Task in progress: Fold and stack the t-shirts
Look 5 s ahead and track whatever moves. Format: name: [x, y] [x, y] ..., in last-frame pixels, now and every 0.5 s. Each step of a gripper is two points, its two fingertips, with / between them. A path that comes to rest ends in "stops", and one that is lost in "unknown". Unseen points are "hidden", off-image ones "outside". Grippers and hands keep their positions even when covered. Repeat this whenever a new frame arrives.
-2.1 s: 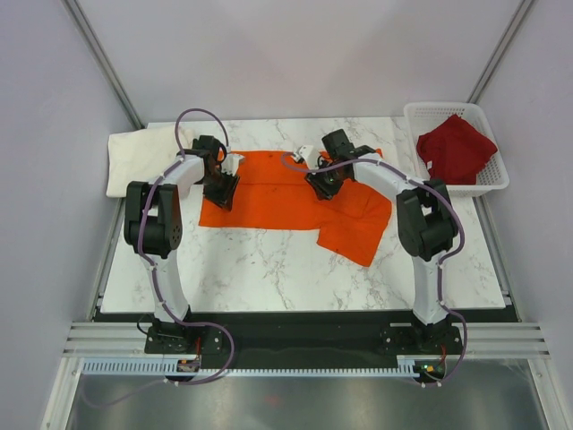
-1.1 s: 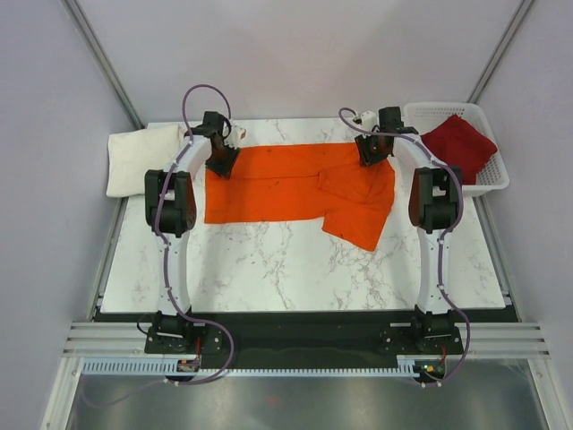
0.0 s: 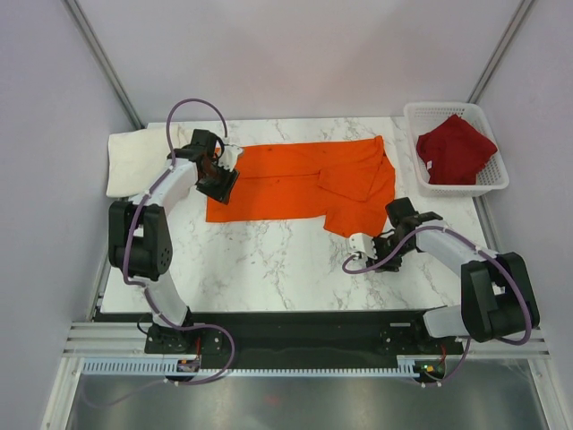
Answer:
robot's left gripper: [216, 196]/[227, 202] [216, 200]/[227, 205] [215, 200]/[226, 206] [205, 222]/[216, 225] [204, 225]/[214, 227] [199, 216]/[209, 217] [204, 217]/[211, 217] [208, 217]/[214, 218] [208, 215]/[215, 216] [211, 216]/[211, 216] [207, 212]/[207, 212]
robot's right gripper: [375, 271]/[372, 260] [374, 261]/[372, 249] [374, 254]/[372, 243] [370, 237]/[370, 237] [370, 237]/[370, 237] [371, 237]/[371, 237] [371, 237]/[371, 237] [371, 237]/[371, 237] [370, 237]/[370, 237] [374, 238]/[374, 238] [384, 210]/[384, 210]

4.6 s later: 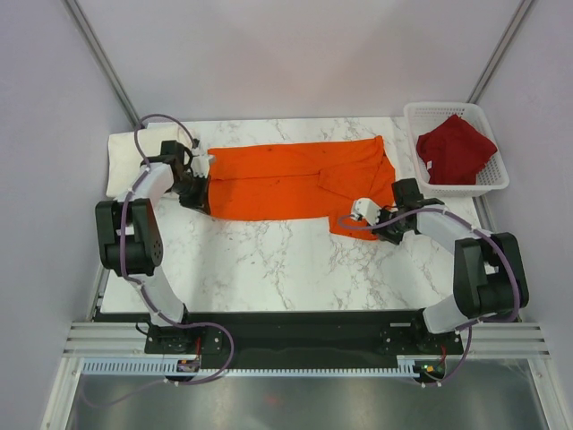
orange t-shirt: [306, 185] [303, 181] [302, 176] [303, 169] [303, 165] [303, 165] [303, 165] [305, 203] [302, 223] stops
robot's left gripper: [209, 213]/[209, 213] [207, 211]/[207, 211] [205, 195]/[205, 195] [208, 162]/[208, 162] [203, 156]/[209, 158] [221, 167]/[226, 169] [221, 176]/[226, 178] [219, 213]/[223, 215] [216, 268]/[220, 271] [221, 228]/[225, 232] [222, 251]/[225, 255]
robot's right gripper: [379, 238]/[379, 238] [384, 208]/[384, 208] [381, 190]/[381, 190] [372, 139]/[372, 139] [366, 136]/[374, 129] [363, 156]/[371, 150] [365, 169]/[372, 164] [371, 200]/[378, 195] [374, 204]/[380, 199] [363, 182]/[371, 175] [364, 195]/[373, 189]

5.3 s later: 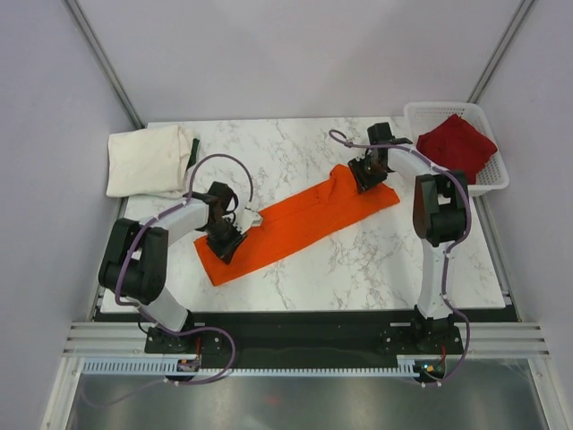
orange t-shirt: [297, 223] [291, 212] [292, 210] [296, 212] [299, 212] stops
robot's left gripper: [226, 259]/[229, 262] [254, 260]/[256, 264] [290, 273]/[291, 277] [310, 274]/[311, 278] [304, 251]/[306, 256] [277, 259]/[279, 263] [276, 268]/[278, 272] [277, 267]/[279, 271] [279, 274]/[281, 278] [287, 280]/[288, 283] [286, 291]/[287, 295]
robot's right gripper: [359, 192]/[367, 188] [327, 155]/[339, 146] [299, 150]/[314, 138] [297, 149]/[313, 136] [301, 145]/[318, 133] [308, 142]/[326, 129] [307, 153]/[324, 140] [304, 153]/[321, 139] [303, 152]/[320, 138] stops

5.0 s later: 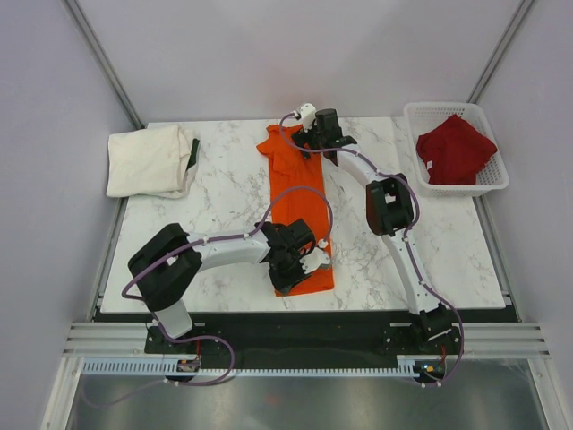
orange t-shirt: [300, 209] [300, 207] [300, 204] [300, 204] [300, 204] [300, 204] [300, 204] [300, 204] [298, 191] [298, 179] [298, 174]
robot's left gripper: [285, 291]/[287, 294] [285, 294]/[286, 297] [269, 208]/[281, 218] [257, 263]/[272, 261] [262, 277]/[274, 272] [268, 282]/[277, 278] [279, 285]/[283, 282] [281, 283]/[281, 283] [274, 247]/[274, 247] [278, 207]/[278, 207] [262, 175]/[277, 174]
robot's right gripper: [303, 150]/[320, 135] [305, 147]/[322, 131] [319, 136]/[341, 124] [327, 256]/[343, 256] [334, 281]/[350, 286] [329, 273]/[343, 279] [328, 275]/[338, 280] [329, 278]/[329, 278] [326, 259]/[326, 259] [324, 208]/[324, 208] [322, 173]/[330, 175]

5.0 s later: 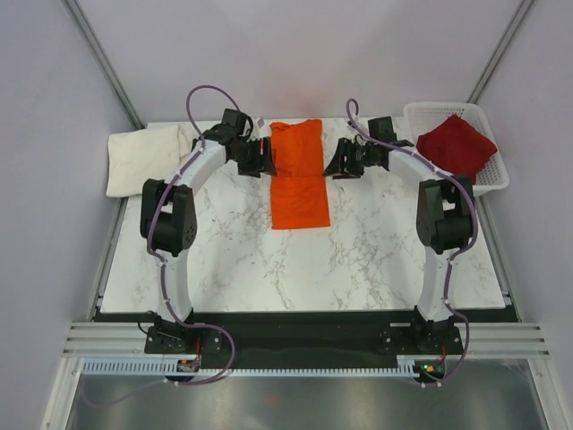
orange t-shirt: [298, 174] [298, 174] [298, 174] [298, 174] [299, 175] [301, 177] [302, 177] [302, 171] [302, 171] [302, 171] [285, 170]
robot's left gripper: [260, 176]/[276, 174] [264, 230]/[277, 224] [271, 230]/[278, 226] [275, 228]/[276, 227] [276, 220]/[276, 220] [275, 203]/[275, 203] [279, 193]/[279, 193] [260, 145]/[273, 143] [258, 172]/[271, 168] [274, 174]/[281, 170] [289, 178]/[289, 178]
robot's right gripper: [323, 176]/[332, 178] [330, 221]/[340, 225] [323, 219]/[332, 224] [324, 223]/[327, 225] [326, 220]/[326, 220] [331, 210]/[331, 210] [329, 197]/[329, 197] [321, 143]/[328, 144] [319, 165]/[326, 167] [318, 173]/[325, 174] [319, 172]/[326, 174]

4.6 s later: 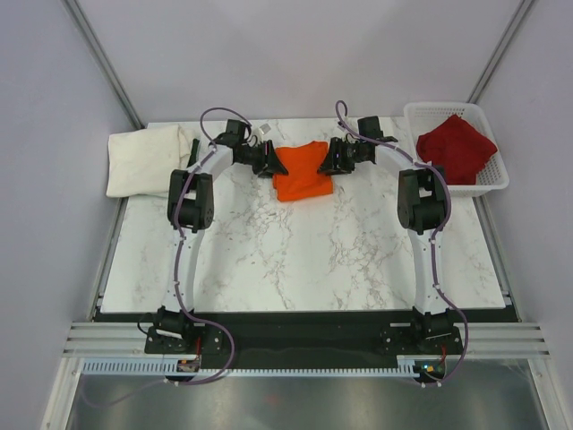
orange t-shirt: [302, 171] [278, 170] [239, 165] [205, 157] [186, 146] [166, 143] [152, 145] [150, 146] [147, 148] [144, 150] [142, 150]
robot's left gripper: [283, 177]/[288, 174] [282, 177]/[282, 177] [208, 156]/[208, 156] [198, 158]/[198, 158] [175, 134]/[175, 134] [152, 135]/[152, 135] [134, 141]/[134, 141] [128, 137]/[128, 137] [121, 135]/[150, 143] [165, 102]/[196, 111] unknown
robot's right gripper: [318, 173]/[325, 174] [324, 167]/[332, 168] [349, 146]/[359, 145] [350, 155]/[360, 155] [353, 157]/[364, 156] [354, 159]/[365, 159] [353, 160]/[364, 161] [354, 163]/[364, 164] [352, 159]/[371, 159] [343, 132]/[364, 126] unknown

